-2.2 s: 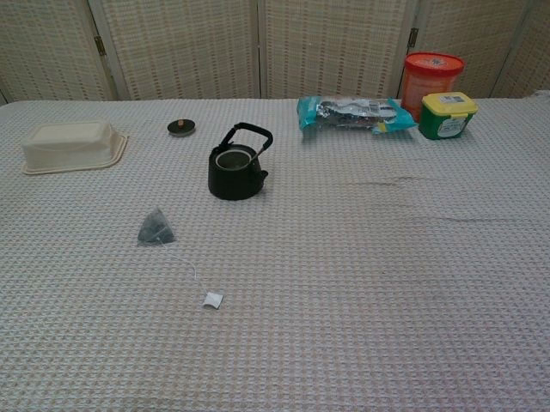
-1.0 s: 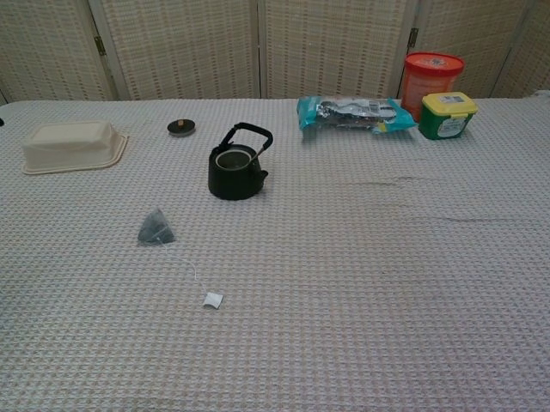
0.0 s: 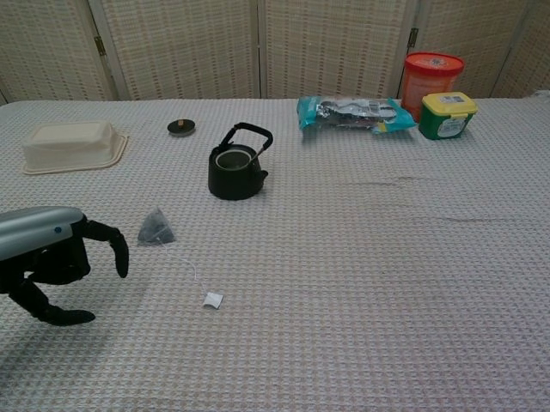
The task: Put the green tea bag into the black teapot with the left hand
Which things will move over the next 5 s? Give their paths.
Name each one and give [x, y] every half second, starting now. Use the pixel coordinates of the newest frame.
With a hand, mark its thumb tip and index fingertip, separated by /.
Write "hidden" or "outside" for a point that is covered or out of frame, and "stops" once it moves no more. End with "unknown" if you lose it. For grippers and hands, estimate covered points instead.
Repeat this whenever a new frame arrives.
five-fingered robot hand: [94, 317]/[123, 276] [148, 307]/[172, 272] [182, 312]/[198, 283] [195, 313]/[204, 288] [201, 308]/[211, 283] [212, 312]/[219, 289] [213, 309]/[212, 291] [215, 303]/[218, 288] [221, 299]/[217, 294] [224, 294]/[221, 289] [206, 251]/[203, 247]

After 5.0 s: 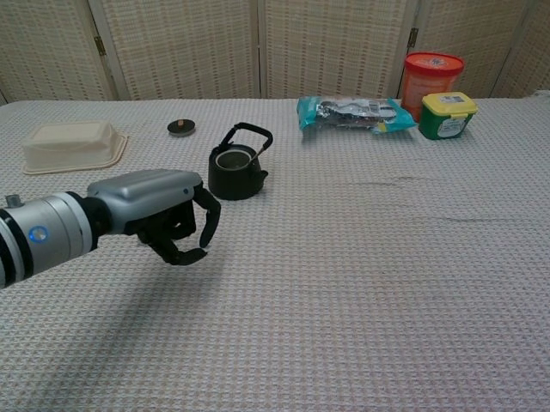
pyramid tea bag with string and tag: [156, 230] [172, 203] [244, 175] [237, 142] [244, 141] [214, 137] [212, 142] [227, 143] [244, 147] [231, 147] [229, 151]
five-fingered robot hand: [206, 251]/[203, 247] [197, 131]/[192, 125] [216, 68]/[212, 61] [238, 37]/[235, 31] [238, 47]/[235, 41] [232, 67]/[228, 62] [247, 65]/[244, 60] [260, 54]/[256, 48] [243, 66]/[240, 60] [189, 62]/[184, 57] [198, 96]/[193, 92]

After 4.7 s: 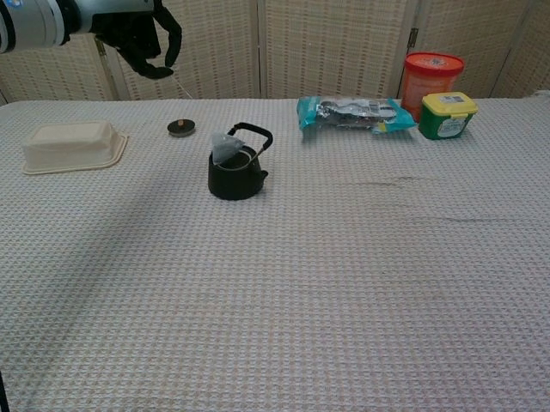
pyramid tea bag with string and tag: [225, 148] [231, 153] [231, 153] [231, 153] [231, 153] [231, 153] [231, 152] [232, 153] [232, 153] [232, 155] [234, 159]
five-fingered robot hand: [173, 71]/[168, 66] [214, 113]/[210, 109] [223, 158]/[245, 101] [193, 148]/[216, 110] [200, 166]/[223, 136] [208, 173]/[231, 144] [216, 196]/[236, 166] [215, 179]/[239, 148] [206, 158]/[230, 127] [208, 170]/[232, 140] [211, 185]/[234, 157]

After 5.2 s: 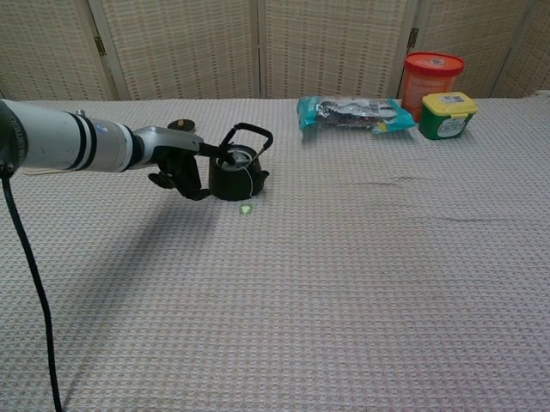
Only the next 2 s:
five-fingered robot hand: [211, 191]/[235, 163] [217, 194]/[241, 167] [213, 158]/[240, 125] [198, 108]/[229, 70] outside

